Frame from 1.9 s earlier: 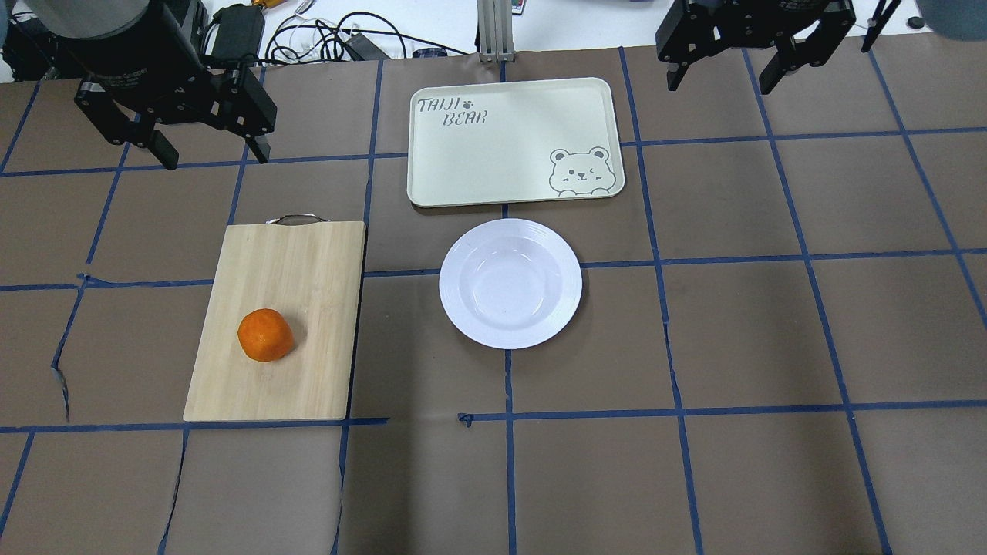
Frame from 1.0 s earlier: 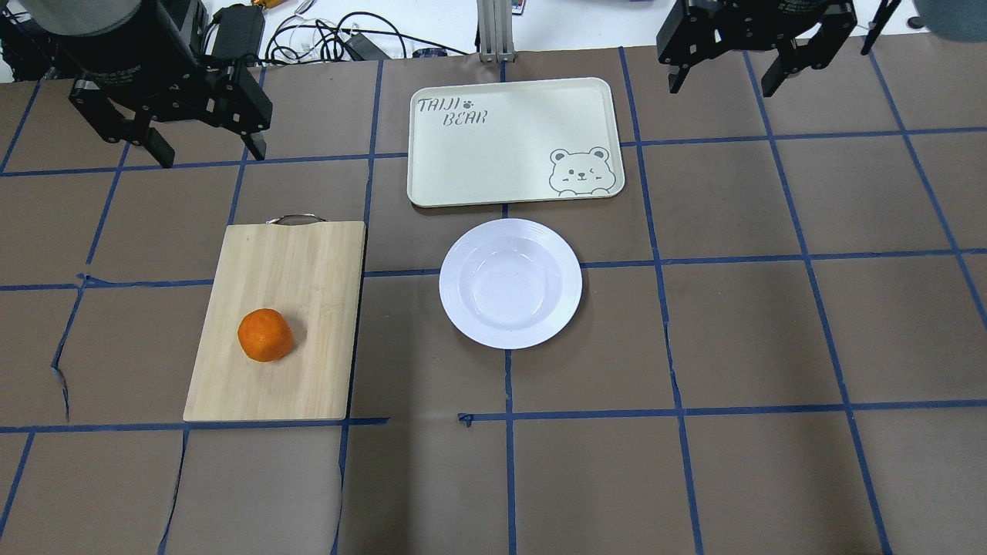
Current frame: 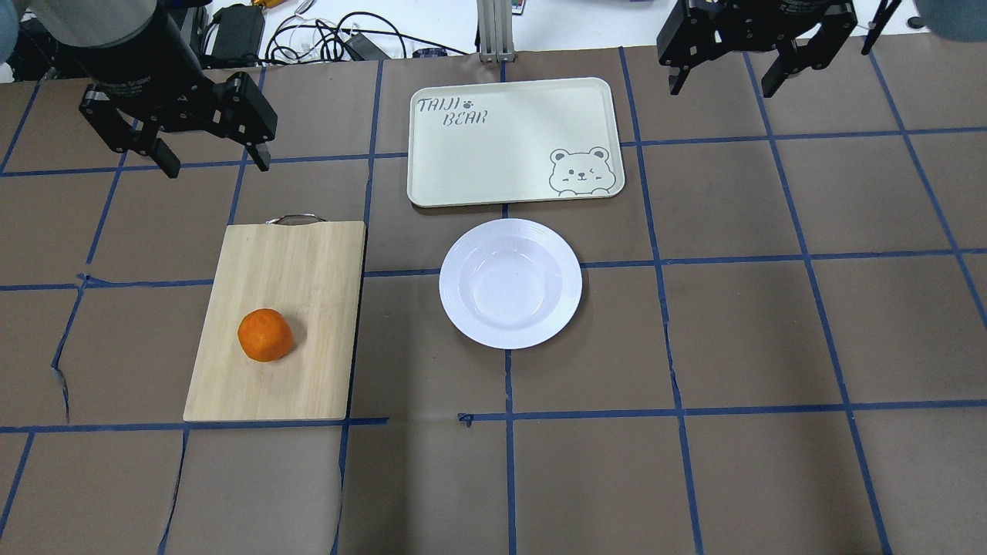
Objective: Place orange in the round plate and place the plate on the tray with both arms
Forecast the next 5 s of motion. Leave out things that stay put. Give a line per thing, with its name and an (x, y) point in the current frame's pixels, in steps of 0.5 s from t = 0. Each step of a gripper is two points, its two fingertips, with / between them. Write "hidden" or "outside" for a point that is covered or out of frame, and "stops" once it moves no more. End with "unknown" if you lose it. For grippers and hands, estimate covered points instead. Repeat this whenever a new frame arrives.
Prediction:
orange: (265, 335) (265, 335) (265, 335) (266, 331) (272, 316) (278, 301) (369, 281) (484, 262) (513, 282) stops
robot's left gripper: (180, 172)/(263, 165) (193, 256)/(266, 242) (212, 328)/(274, 303) (228, 341)/(284, 314) (241, 345)/(291, 320) (249, 318)/(291, 302) (345, 266)/(388, 252) (464, 270)/(503, 245) (491, 291)/(528, 267) (470, 255)/(521, 226) (373, 183)/(437, 161)
robot's right gripper: (676, 88)/(760, 92) (676, 88)/(760, 92) (676, 88)/(760, 92) (675, 89)/(760, 92) (675, 89)/(760, 93) (675, 89)/(760, 93) (675, 89)/(760, 92) (675, 89)/(760, 93) (675, 90)/(759, 93) (673, 90)/(757, 94) (644, 102)/(719, 113)

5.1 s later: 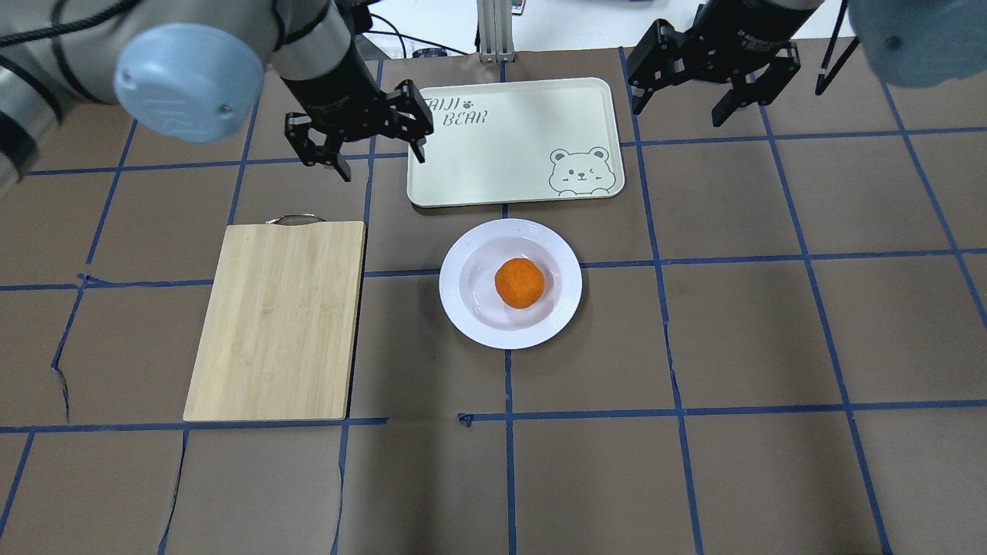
orange: (520, 284) (520, 284) (520, 284) (520, 284) (519, 284) (513, 284) (504, 285) (497, 285) stops
robot's left gripper: (339, 170)/(407, 153) (256, 163)/(336, 156) (235, 166)/(317, 163) stops
robot's right gripper: (632, 116)/(703, 128) (583, 205)/(636, 218) (561, 244)/(608, 259) (546, 264)/(592, 277) (544, 270)/(590, 283) (542, 275)/(585, 287) (537, 277)/(575, 288) (538, 280)/(571, 290) (540, 280)/(567, 288) (546, 283)/(559, 287) (548, 283)/(557, 286)

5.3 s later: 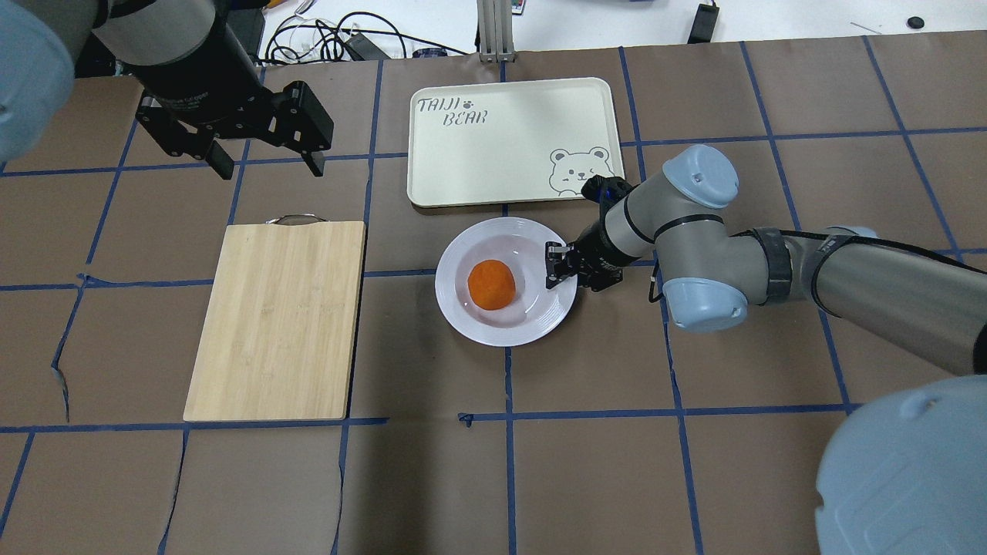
orange: (490, 284) (494, 273) (490, 252) (485, 229) (482, 194) (486, 147) (489, 128) (495, 137) (507, 139) stops
white round plate: (506, 282) (510, 270) (513, 251) (513, 227) (511, 191) (513, 144) (515, 124) (515, 135) stops
robot's right gripper: (549, 283)/(556, 285) (551, 273)/(554, 274) (552, 239)/(555, 241) (550, 228)/(553, 230) (553, 176)/(556, 178) (550, 118)/(553, 120) (549, 126)/(552, 128) (553, 132)/(561, 138) (574, 107)/(615, 127) (627, 97)/(682, 107) (633, 112)/(705, 112)

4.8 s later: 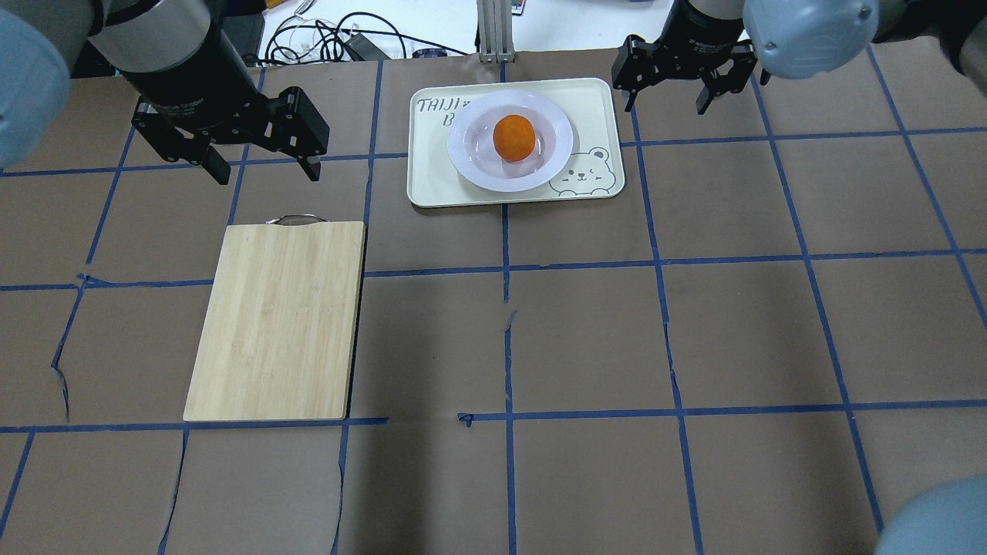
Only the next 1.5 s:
robot's right gripper: (630, 106)/(697, 110) (652, 127)/(734, 122) (664, 122)/(748, 113) (664, 117)/(749, 108)

